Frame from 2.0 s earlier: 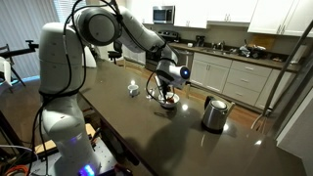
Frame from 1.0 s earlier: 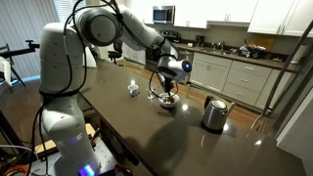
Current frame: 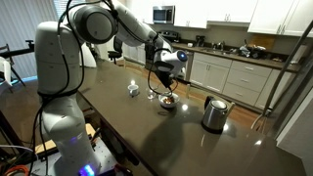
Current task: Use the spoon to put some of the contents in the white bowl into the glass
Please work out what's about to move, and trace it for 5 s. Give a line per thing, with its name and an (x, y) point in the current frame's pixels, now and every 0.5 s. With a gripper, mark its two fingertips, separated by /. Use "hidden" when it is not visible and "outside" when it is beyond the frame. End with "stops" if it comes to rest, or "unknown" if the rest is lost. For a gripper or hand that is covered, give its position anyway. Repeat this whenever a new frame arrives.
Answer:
gripper: (164, 82)/(163, 82) (163, 81)/(163, 80) (163, 78)/(162, 78) (161, 78)/(160, 78) (160, 79)/(159, 79) (160, 79)/(160, 79) (162, 78)/(161, 78) (168, 76)/(167, 76) (175, 80)/(175, 79) (175, 87)/(175, 87) (177, 90)/(177, 90)

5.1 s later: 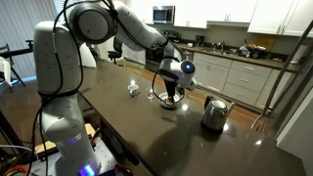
gripper: (178, 90)/(177, 90) (177, 92)/(177, 92) (177, 96)/(177, 96) (177, 98)/(177, 97) (177, 100)/(177, 99) (179, 104)/(178, 99) (181, 104)/(178, 96) (182, 99)/(178, 92) (176, 90)/(171, 84) (178, 86)/(171, 80) (182, 80)/(172, 74)

